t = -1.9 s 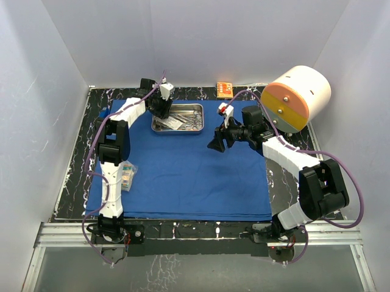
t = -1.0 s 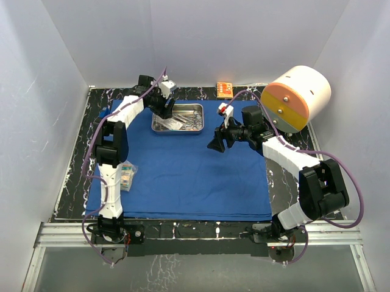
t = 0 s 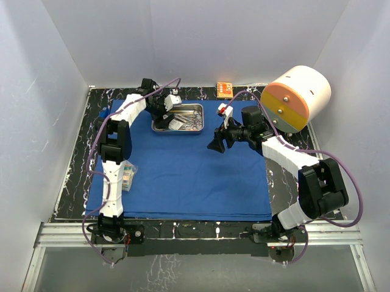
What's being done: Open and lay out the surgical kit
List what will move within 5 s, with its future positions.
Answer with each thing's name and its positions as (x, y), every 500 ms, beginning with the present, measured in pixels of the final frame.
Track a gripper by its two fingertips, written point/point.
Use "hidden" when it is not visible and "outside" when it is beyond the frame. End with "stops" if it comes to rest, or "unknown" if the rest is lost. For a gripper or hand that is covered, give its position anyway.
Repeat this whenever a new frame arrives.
flat white sealed packet: (170, 123) (173, 121) (174, 119) (174, 116) (175, 110) (176, 109) (181, 117) (182, 126) (181, 133) (170, 147) (150, 173)
robot's left gripper: (164, 116)/(168, 128) (164, 117)/(168, 128) (166, 120)/(168, 124) (167, 120)/(168, 123) (168, 114)/(168, 115) (168, 115)/(169, 116) (173, 123)/(173, 124) (175, 135)/(175, 136) (175, 139)/(176, 141) (134, 119)/(147, 129) (96, 107)/(119, 111)
robot's right gripper: (207, 146)/(214, 137) (207, 146)/(214, 137) (207, 147)/(214, 139) (207, 148)/(214, 140) (207, 149)/(214, 141) (205, 143)/(211, 135) (194, 129)/(202, 119) (184, 135)/(187, 128) (183, 128)/(184, 127) (178, 141)/(178, 140) (148, 171)/(148, 170)

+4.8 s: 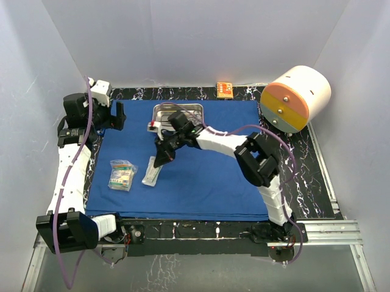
flat white sealed packet: (152, 171) (147, 177) (144, 179) stops
steel instrument tray: (177, 118) (177, 118) (177, 118) (177, 118) (177, 118) (177, 118) (182, 120) (198, 122) (210, 124) stops
long thin steel tweezers: (173, 117) (173, 117) (173, 117) hidden (173, 117) (173, 117) (178, 120) (193, 122) (205, 123) stops
short steel forceps: hidden (181, 118) (181, 118) hidden (181, 118) (181, 118) (185, 119) (200, 121) (211, 122) stops
robot's left gripper: (104, 111)/(125, 116) (90, 105)/(115, 108) (92, 104)/(116, 108) (96, 105)/(119, 108) (122, 113)/(140, 114) (130, 113)/(148, 114) (134, 115)/(151, 117) (150, 119)/(167, 124) (157, 123)/(173, 129) (154, 122)/(170, 130) (150, 119)/(167, 128)
robot's right gripper: (154, 166)/(154, 165) (147, 174)/(147, 173) (145, 174)/(147, 172) (145, 164)/(152, 156) (180, 117)/(191, 109) (197, 117)/(208, 112) (204, 121)/(208, 120) (230, 126)/(232, 126) (235, 126)/(238, 126) (228, 120)/(238, 118) (209, 116)/(216, 111)

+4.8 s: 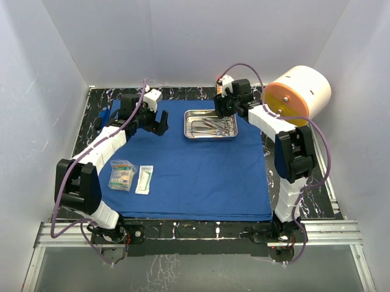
long thin steel tweezers: (205, 123) (205, 123) (204, 123) (203, 122) (203, 122) (203, 122) (203, 122) (203, 123) (202, 120) (197, 108) (189, 113)
robot's left gripper: (151, 118)/(168, 127) (149, 120)/(166, 129) (148, 119)/(165, 128) (147, 118)/(165, 127) (147, 118)/(165, 127) (147, 119)/(164, 129) (147, 119)/(164, 128) (147, 119)/(164, 128) (146, 119)/(164, 127) (161, 99)/(175, 98) (176, 100)/(182, 97)
robot's right gripper: (216, 113)/(224, 109) (207, 126)/(212, 122) (206, 123)/(209, 120) (204, 121)/(207, 118) (204, 121)/(207, 118) (200, 122)/(204, 118) (200, 125)/(203, 121) (201, 124)/(203, 122) (201, 121)/(202, 120) (198, 107)/(200, 106) (187, 113)/(189, 112)

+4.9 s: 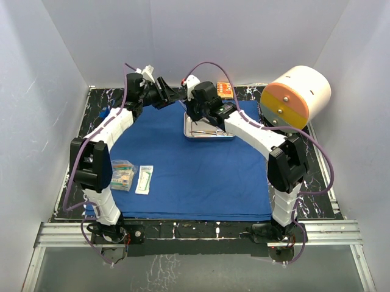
long thin steel tweezers: (189, 113) (186, 113) (186, 113) (186, 117) (181, 144) (175, 172) (165, 178) (164, 176) stops
robot's left gripper: (175, 101)/(181, 97) (179, 99)/(180, 97) (179, 101)/(180, 100) (180, 100)/(181, 99) (182, 127)/(183, 127) (179, 157)/(179, 157) (168, 162)/(168, 162) (168, 161)/(168, 161) (167, 160)/(168, 160) (163, 158)/(166, 157) (164, 157)/(170, 160)
robot's right gripper: (188, 113)/(190, 112) (186, 114)/(187, 113) (186, 114)/(187, 113) (184, 116)/(187, 114) (195, 122)/(202, 117) (213, 132)/(220, 127) (213, 133)/(219, 128) stops

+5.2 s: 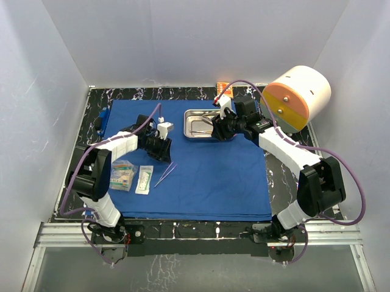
robot's left gripper: (165, 159)/(171, 162) (170, 162)/(173, 164) (172, 163)/(173, 164) (172, 166)/(173, 166) (168, 164)/(169, 164) (165, 165)/(166, 165) (164, 164)/(168, 164) (157, 156)/(170, 156) (150, 147)/(164, 148) stops
robot's right gripper: (212, 135)/(218, 130) (212, 135)/(218, 130) (212, 135)/(218, 130) (212, 135)/(218, 130) (213, 135)/(219, 130) (213, 136)/(219, 131) (213, 137)/(219, 132) (210, 130)/(215, 125) (205, 122)/(210, 117) (208, 122)/(211, 119) (211, 120)/(212, 118)

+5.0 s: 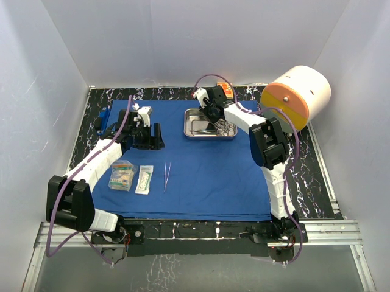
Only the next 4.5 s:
short steel forceps: (211, 122) (209, 122) (207, 121) (201, 121) (191, 133) (190, 129) (195, 128) (199, 127) (203, 126) (213, 121)
robot's left gripper: (149, 144)/(164, 145) (149, 143)/(163, 144) (149, 143)/(164, 144) (153, 131)/(166, 130) (148, 117)/(164, 116) (140, 119)/(156, 119) (141, 120)/(157, 120) stops
robot's right gripper: (211, 120)/(212, 118) (210, 120)/(210, 119) (205, 118)/(206, 118) (203, 107)/(204, 106) (191, 132)/(192, 132) (191, 128)/(193, 127) (200, 115)/(209, 114) (199, 122)/(207, 122) (202, 119)/(204, 120) (207, 117)/(208, 118)

